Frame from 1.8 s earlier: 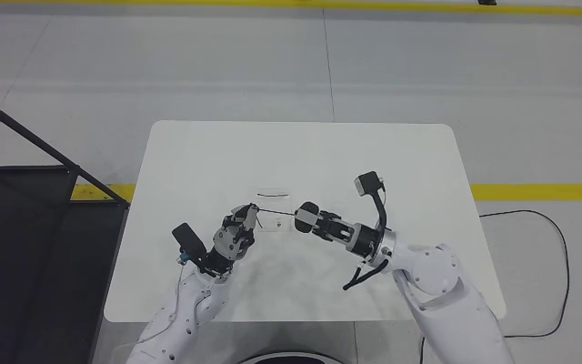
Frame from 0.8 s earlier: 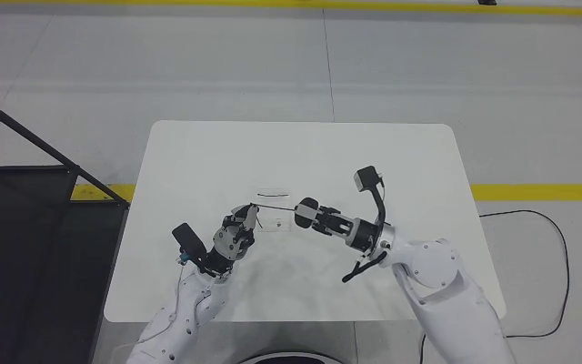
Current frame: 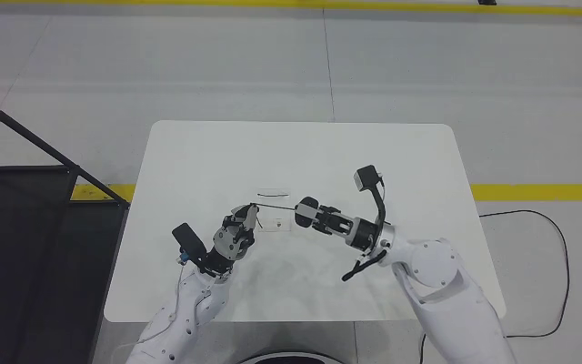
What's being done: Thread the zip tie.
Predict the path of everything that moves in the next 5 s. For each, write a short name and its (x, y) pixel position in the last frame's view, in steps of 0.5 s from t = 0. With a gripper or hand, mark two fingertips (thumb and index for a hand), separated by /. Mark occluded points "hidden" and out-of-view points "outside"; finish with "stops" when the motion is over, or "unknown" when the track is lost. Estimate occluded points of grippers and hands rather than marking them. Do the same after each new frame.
robot's right gripper: (296, 206)/(296, 206) (296, 207)/(296, 207) (295, 208)/(295, 208) (295, 207)/(295, 207) (296, 216)/(296, 216) (302, 220)/(302, 220) (301, 213)/(301, 213) (301, 211)/(301, 211) (298, 210)/(298, 210) stops

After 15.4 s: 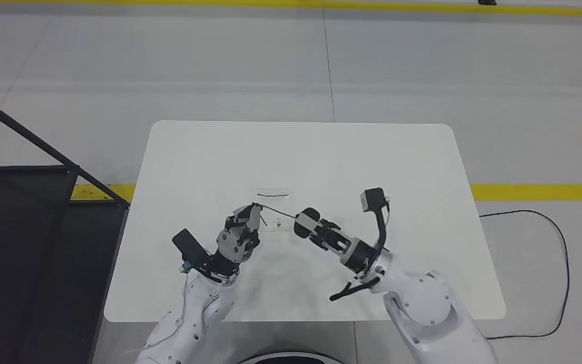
black zip tie: (277, 211) (277, 212) (276, 213) (277, 213) (279, 213) (285, 216) (288, 220) (289, 221) (286, 218) stops
black zip tie: (259, 215) (259, 215) (259, 215) (261, 216) (263, 217) (270, 221) (274, 226) (277, 231) (273, 227) (262, 216) (260, 216)
robot's left gripper: (256, 203)/(257, 203) (256, 203)/(257, 203) (256, 203)/(257, 203) (256, 203)/(257, 203) (262, 206)/(262, 206) (270, 211)/(270, 211) (275, 214)/(275, 214) (282, 220)/(283, 221) (279, 219)/(280, 219) (259, 205)/(259, 206) (259, 205)/(259, 206)
robot's right gripper: (297, 215)/(297, 215) (292, 214)/(292, 214) (292, 214)/(292, 214) (293, 212)/(293, 212) (296, 211)/(296, 211) (301, 212)/(301, 212) (301, 216)/(300, 216) (308, 220)/(308, 220) (309, 221)/(309, 221) (301, 223)/(301, 223) (303, 216)/(303, 216)

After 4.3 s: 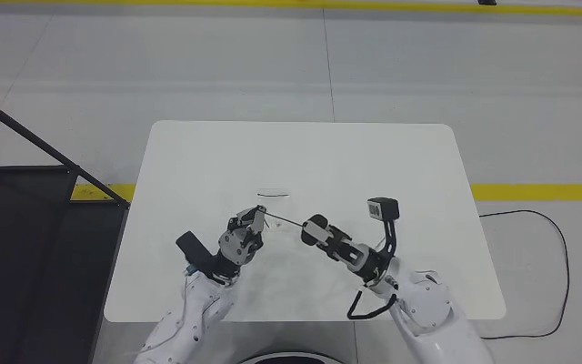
robot's right gripper: (304, 223)/(304, 223) (301, 218)/(301, 218) (303, 217)/(303, 217) (301, 217)/(301, 217) (300, 217)/(300, 217) (299, 219)/(299, 219) (300, 217)/(300, 217) (300, 216)/(300, 216) (298, 216)/(298, 216) (289, 216)/(289, 216) (292, 211)/(292, 211)

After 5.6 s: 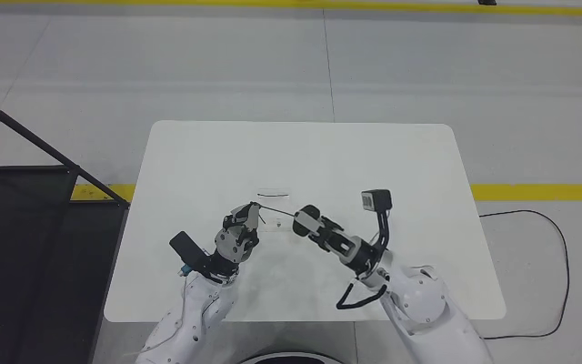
black zip tie: (276, 210) (275, 215) (273, 216) (271, 216) (267, 216) (264, 215) (267, 208) (264, 206) stops
robot's right gripper: (296, 213)/(296, 213) (295, 218)/(295, 218) (291, 220)/(291, 220) (292, 220)/(292, 220) (285, 221)/(285, 221) (281, 216)/(280, 216) (288, 204)/(288, 204) (279, 197)/(279, 197) (284, 217)/(286, 207) (294, 231)/(303, 214) (286, 242)/(299, 212)

